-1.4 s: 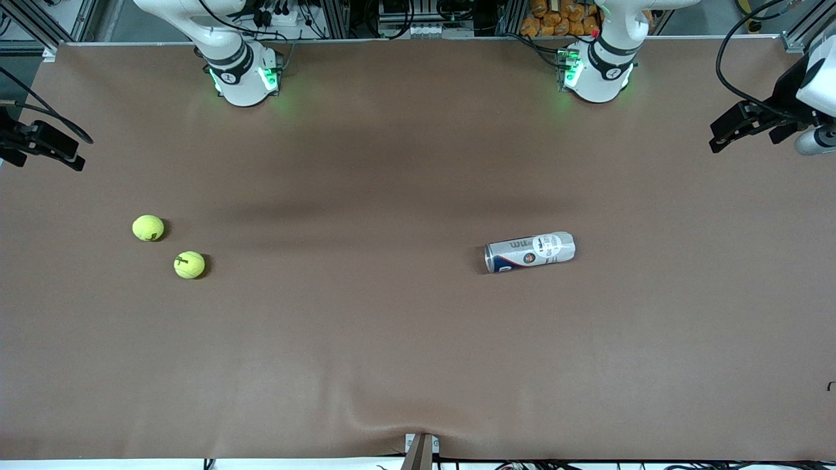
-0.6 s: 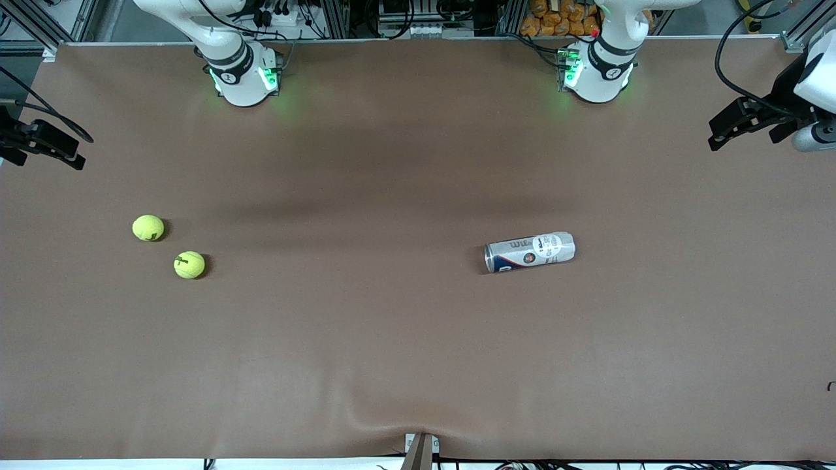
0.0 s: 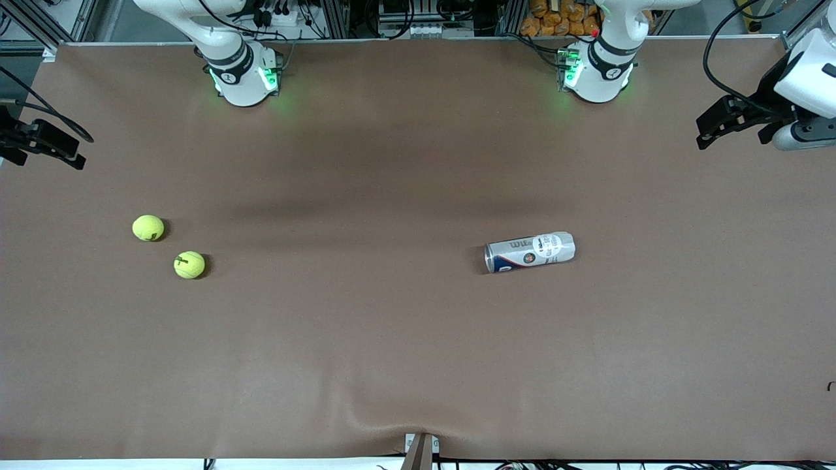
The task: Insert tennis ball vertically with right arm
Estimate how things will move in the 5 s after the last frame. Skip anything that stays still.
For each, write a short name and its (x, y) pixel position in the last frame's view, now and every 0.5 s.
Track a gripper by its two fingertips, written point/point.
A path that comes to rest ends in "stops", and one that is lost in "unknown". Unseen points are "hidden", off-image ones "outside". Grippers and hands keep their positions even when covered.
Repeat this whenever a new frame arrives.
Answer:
robot's left gripper: (701, 146)/(757, 140) (703, 152)/(760, 146) (696, 161)/(752, 156) (651, 174)/(705, 173) (615, 183)/(665, 186) (581, 194)/(628, 203) (555, 202)/(597, 216) (550, 206)/(589, 226) (547, 215)/(579, 241) (537, 225)/(558, 257) (540, 226)/(556, 259)

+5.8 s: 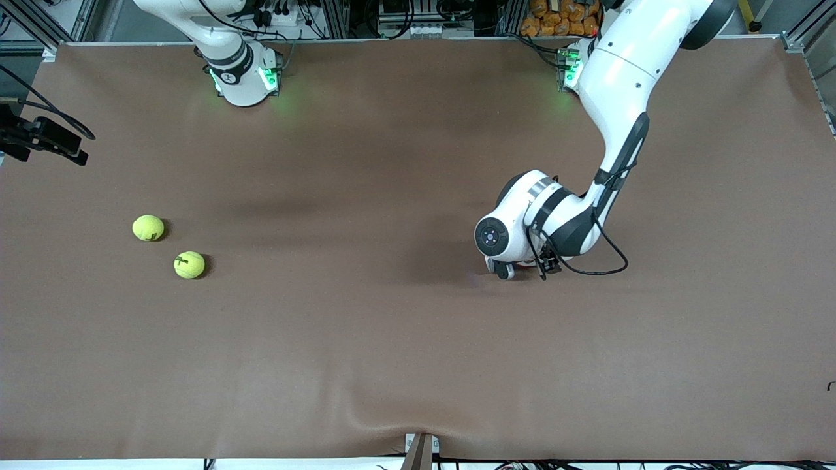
white tennis ball can: (529, 252) hidden hidden hidden hidden hidden (466, 258) (419, 263) (381, 261) (357, 252) (374, 258)
robot's left gripper: (545, 226)/(558, 258) (545, 228)/(558, 260) (543, 230)/(555, 261) (545, 236)/(554, 261) (543, 236)/(552, 260) (524, 238)/(533, 263) (480, 244)/(490, 271) (431, 255)/(445, 280) (383, 252)/(402, 275) (358, 248)/(379, 270) (371, 264)/(391, 287)
robot's right gripper: (30, 156)/(83, 160) (30, 156)/(84, 160) (30, 156)/(84, 160) (30, 156)/(84, 160) (32, 155)/(84, 159) (30, 154)/(82, 158) (30, 154)/(82, 158) (53, 182)/(101, 186) (84, 223)/(127, 229) (123, 257)/(158, 263) (155, 259)/(188, 262)

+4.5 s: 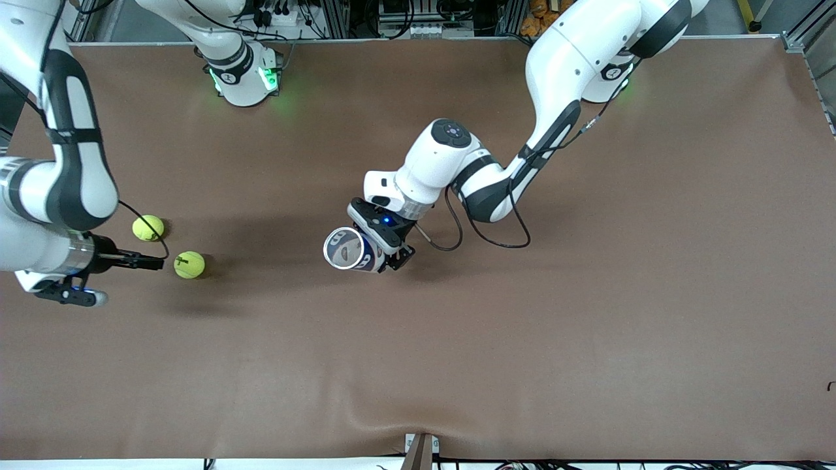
white tennis ball can: (357, 252) (374, 258) (388, 263) (392, 264) (396, 268) stops
yellow tennis ball: (189, 265) (189, 265) (189, 265) (189, 265) (183, 261) (219, 253) (258, 245) (327, 246) (375, 256) (387, 259) (398, 262)
robot's left gripper: (358, 248)/(379, 270) (371, 264)/(391, 287) (382, 264)/(397, 288) (384, 265)/(399, 289) (387, 268)/(403, 292) stops
robot's right gripper: (123, 257)/(158, 263) (155, 259)/(188, 262) (167, 258)/(199, 261) (174, 261)/(202, 262) (170, 258)/(193, 258) (175, 249)/(200, 253) (238, 237)/(262, 250) (330, 233)/(349, 252) (371, 245)/(387, 267) (385, 248)/(401, 269) (389, 242)/(409, 269)

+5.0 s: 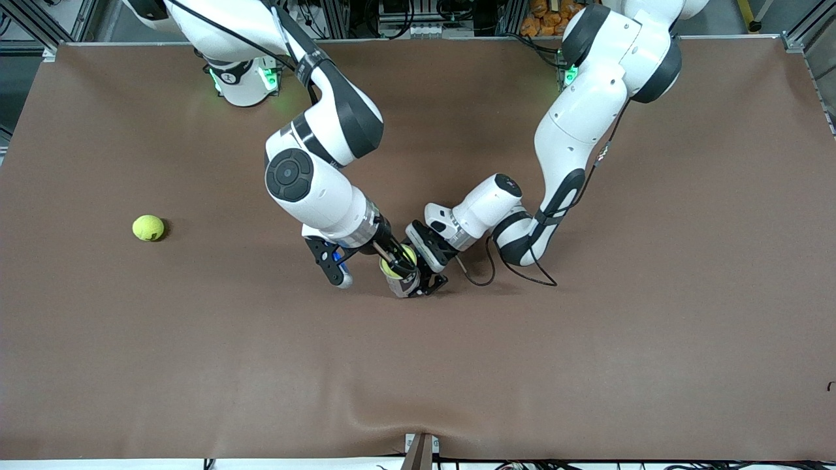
yellow tennis ball: (148, 228) (148, 228) (148, 228) (148, 228) (148, 228) (148, 228) (148, 228) (147, 229) (145, 231) (144, 233) (201, 233)
robot's left gripper: (392, 270)/(409, 295) (392, 270)/(409, 295) (392, 270)/(409, 295) (392, 270)/(409, 295) (392, 270)/(409, 295) (393, 269)/(410, 295) (393, 269)/(410, 294) (393, 265)/(412, 294) (405, 259)/(422, 287) (425, 254)/(444, 282) (446, 255)/(468, 280)
robot's right gripper: (389, 242)/(409, 269) (368, 231)/(393, 263) (240, 241)/(272, 268) (157, 246)/(196, 261) (120, 237)/(156, 244) (113, 231)/(147, 234) (122, 227)/(155, 230) (130, 227)/(162, 230) (134, 226)/(157, 228) (127, 234)/(151, 236) (190, 233)/(213, 243)

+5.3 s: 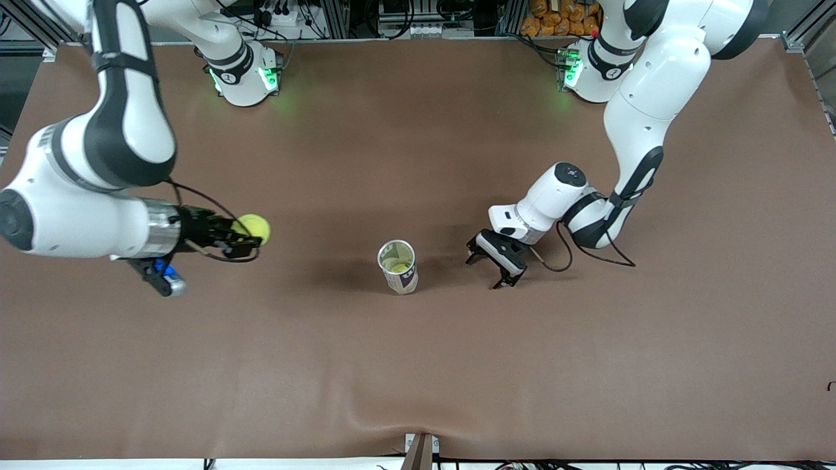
yellow tennis ball: (251, 231) (318, 230) (382, 243) (399, 251) (402, 266) stops
robot's left gripper: (468, 264)/(494, 286) (447, 251)/(471, 275) (416, 241)/(438, 269) (398, 236)/(416, 264) (405, 245)/(424, 272) (414, 249)/(434, 276) (475, 274)/(500, 300) (497, 301)/(528, 325) (511, 329)/(548, 344) (561, 323)/(598, 331) (610, 282)/(652, 286)
robot's right gripper: (240, 225)/(260, 241) (309, 220)/(325, 242) (376, 234)/(387, 259) (390, 240)/(402, 265) (384, 238)/(401, 272) (327, 232)/(349, 266) (215, 231)/(252, 250) (122, 221)/(162, 232) (101, 185)/(145, 192) (72, 153)/(121, 159) (38, 143)/(93, 146)

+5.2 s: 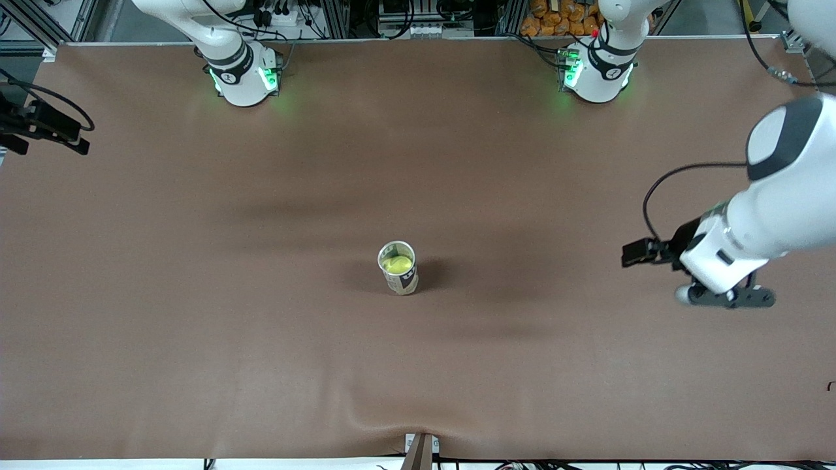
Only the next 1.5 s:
robot's left gripper: (627, 262)/(673, 264) (668, 238)/(720, 232) (692, 236)/(745, 229) (707, 229)/(755, 215)
robot's right gripper: (29, 150)/(85, 150) (22, 165)/(79, 162) (11, 159)/(70, 156) (6, 147)/(65, 145)

